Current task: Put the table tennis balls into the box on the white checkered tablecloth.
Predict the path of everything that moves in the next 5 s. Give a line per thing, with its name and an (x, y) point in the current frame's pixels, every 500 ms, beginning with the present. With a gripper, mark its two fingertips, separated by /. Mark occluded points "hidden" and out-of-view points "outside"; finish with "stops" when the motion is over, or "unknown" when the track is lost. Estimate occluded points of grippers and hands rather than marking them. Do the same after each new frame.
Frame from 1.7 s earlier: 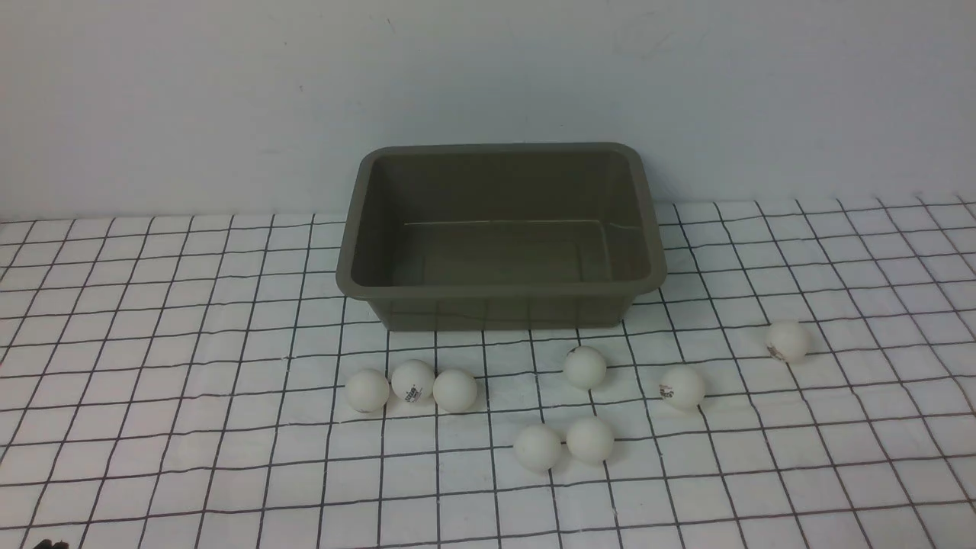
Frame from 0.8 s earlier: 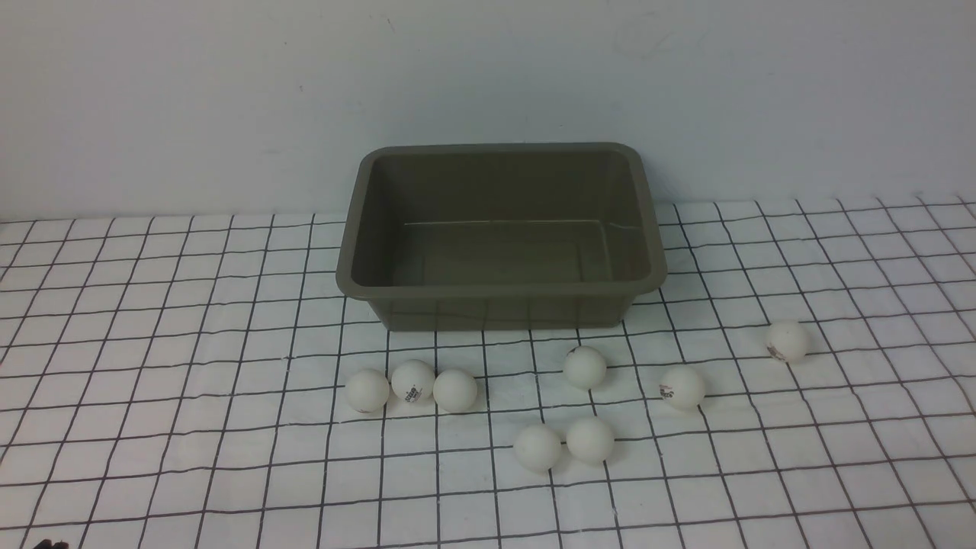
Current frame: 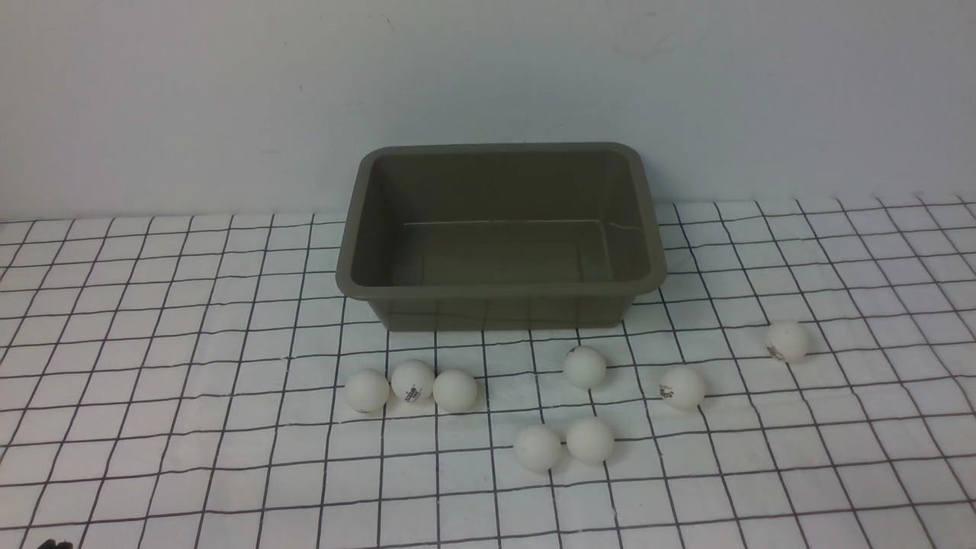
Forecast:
white table tennis ball: (787, 342) (787, 342) (787, 342) (787, 342) (787, 342) (787, 342) (787, 342) (788, 334) (765, 294) (625, 256) hidden
robot's left gripper: outside (126, 508)/(126, 508) (63, 456)/(63, 456) (209, 330)/(209, 330) (194, 392)/(195, 392) (193, 397)/(198, 398) (193, 397)/(198, 399) (193, 397)/(198, 399) (193, 397)/(198, 399) (194, 406)/(199, 407) (196, 425)/(201, 426)
robot's right gripper: outside outside outside outside (863, 291)/(876, 290) (778, 311)/(837, 306) (762, 352)/(818, 348) (760, 337)/(796, 336) (739, 246)/(775, 244) (553, 179)/(587, 167) (526, 235)/(575, 214)

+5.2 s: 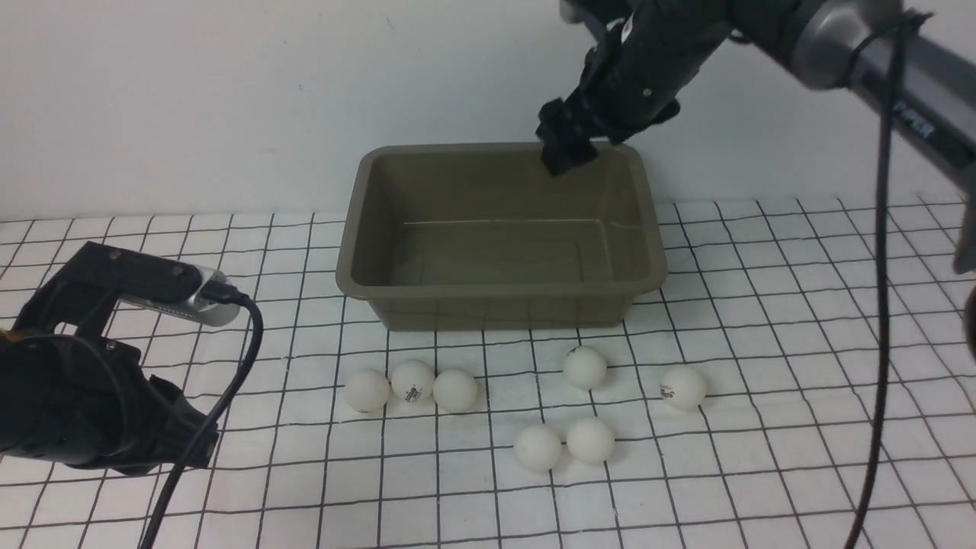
white table tennis ball: (682, 387) (682, 387) (682, 387) (686, 384) (665, 257) (584, 245) (537, 243) (502, 233) (494, 242) (494, 251) (491, 250)
robot's left gripper: (196, 433)/(201, 435) (196, 433)/(201, 435) (196, 433)/(201, 435) (197, 438)/(202, 440) (197, 440)/(202, 441) (197, 440)/(202, 441) (197, 442)/(202, 444) (197, 448)/(202, 450) stops
robot's right gripper: (552, 163)/(604, 137) (697, 251)/(758, 217) (675, 372)/(727, 340) (653, 402)/(698, 375) (663, 322)/(699, 304) (559, 220)/(593, 207) (541, 176)/(592, 165) (608, 351)/(662, 336) (559, 402)/(610, 378) (576, 425)/(629, 403) (562, 435)/(615, 414)

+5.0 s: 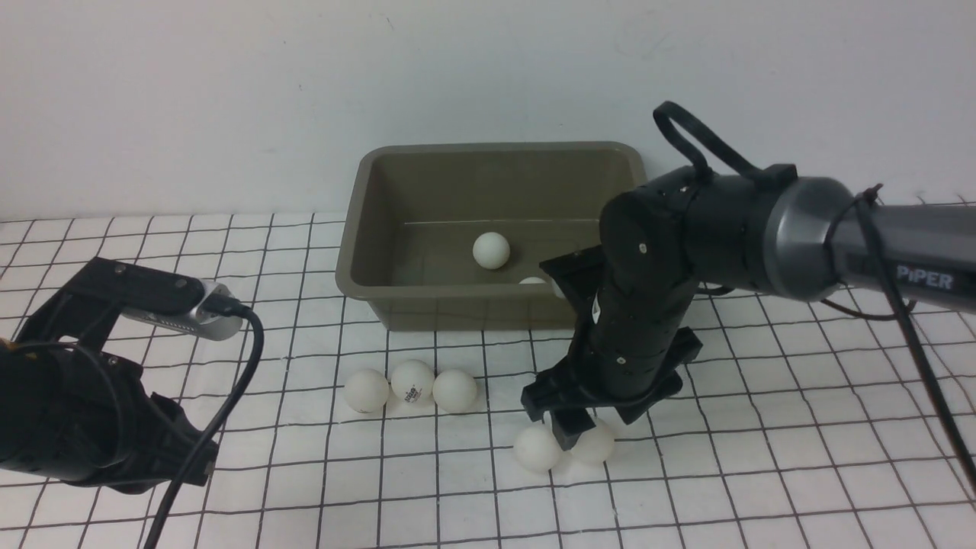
white table tennis ball: (532, 294) (532, 294) hidden hidden hidden hidden (438, 297) hidden hidden (471, 296) (465, 296)
white table tennis ball: (491, 250) (491, 250) (491, 250) (491, 250) (491, 250) (491, 250) (493, 255) (492, 260) (499, 269) (506, 283) (508, 283)
white table tennis ball: (590, 441) (593, 441) (580, 438) (582, 370) (584, 301) (586, 233) (582, 217) (585, 217) stops
robot's right gripper: (562, 435)/(615, 414) (564, 453)/(611, 432) (565, 468)/(600, 447) (530, 223)/(565, 201) (527, 252)/(571, 225) (557, 222)/(608, 198) (628, 394)/(677, 377) (589, 380)/(635, 369) (570, 369)/(613, 357) (564, 364)/(605, 350) (557, 360)/(592, 348)

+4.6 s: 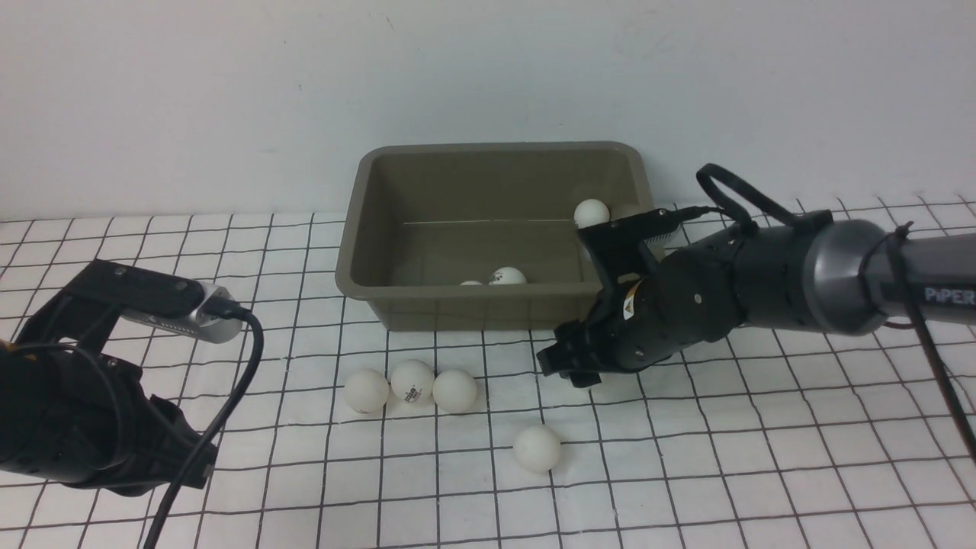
white table tennis ball: hidden hidden (581, 406) (580, 367) (591, 250) (575, 215) (537, 250) (528, 250) (514, 252) stops
white table tennis ball: (537, 447) (537, 447) (537, 447) (518, 491) (522, 524) (525, 531) (522, 528) stops
robot's left gripper: (197, 458)/(202, 460) (197, 458)/(202, 460) (197, 458)/(202, 460) (197, 458)/(202, 460) (197, 458)/(202, 460) (243, 446)/(249, 449) (372, 486)/(398, 524) (447, 478)/(474, 542) (497, 490)/outside (505, 493)/outside (509, 509)/outside
robot's right gripper: (564, 366)/(605, 352) (560, 362)/(592, 351) (561, 379)/(593, 365) (536, 383)/(570, 364) (527, 197)/(562, 175) (533, 198)/(564, 185) (518, 198)/(556, 184) (613, 52)/(616, 50) outside outside outside

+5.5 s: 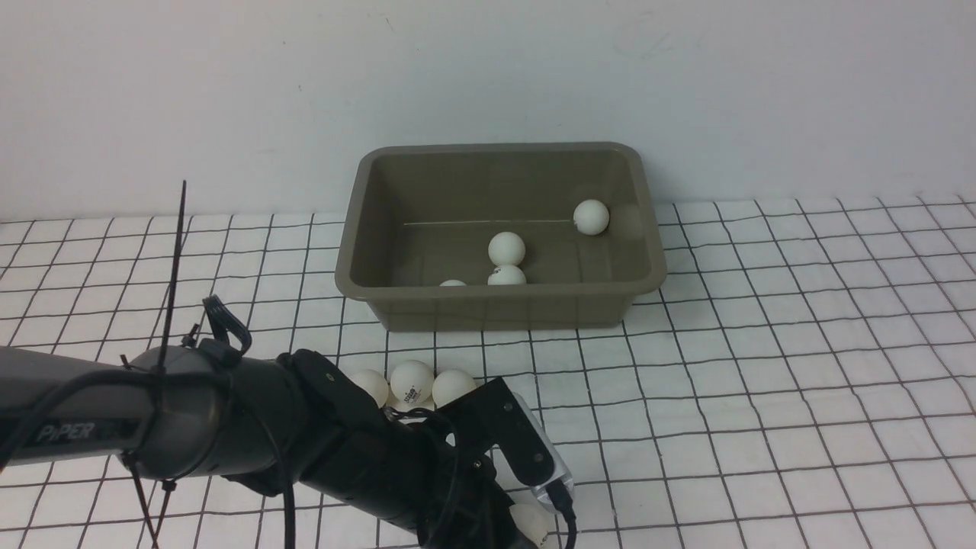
white table tennis ball: (525, 525) (528, 486) (508, 369) (489, 252) (475, 227) (462, 224) (459, 223) (475, 225) (488, 226) stops
robot's left gripper: (513, 524)/outside (522, 455)/(543, 494) (519, 339)/(545, 378) (448, 192)/(479, 217) (444, 212)/(474, 243) (401, 72)/(452, 109) (229, 227)/(293, 263) (228, 341)/(269, 353) (302, 449)/(328, 452) (420, 374)/(439, 407) outside

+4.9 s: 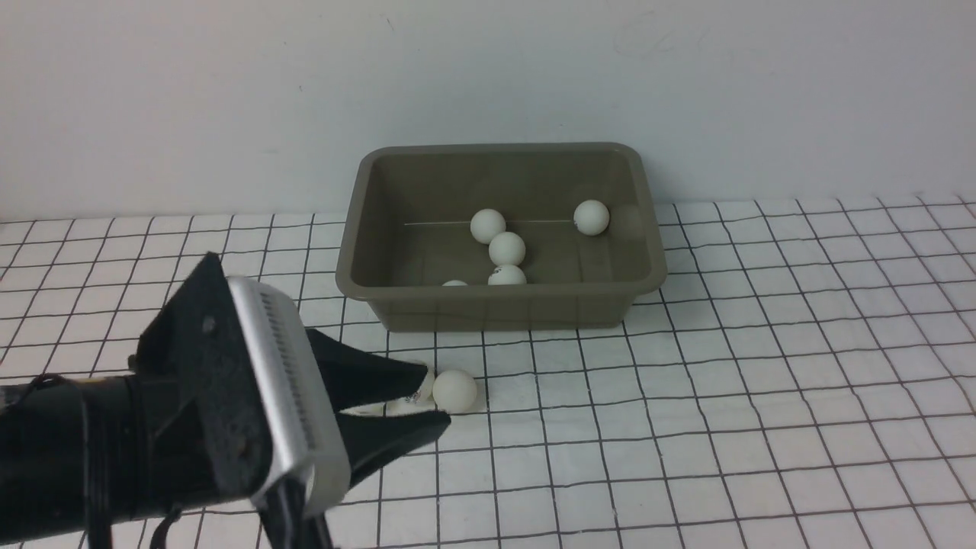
robot's left gripper: (285, 546)/outside (168, 354)/(209, 370) (282, 354)/(293, 400) (329, 338)/(325, 386) (355, 364)/(349, 409) (368, 362)/(363, 404) (373, 368)/(369, 409) (376, 370)/(373, 411) (380, 361)/(377, 400) (378, 362)/(378, 400) (305, 371)/(317, 409)

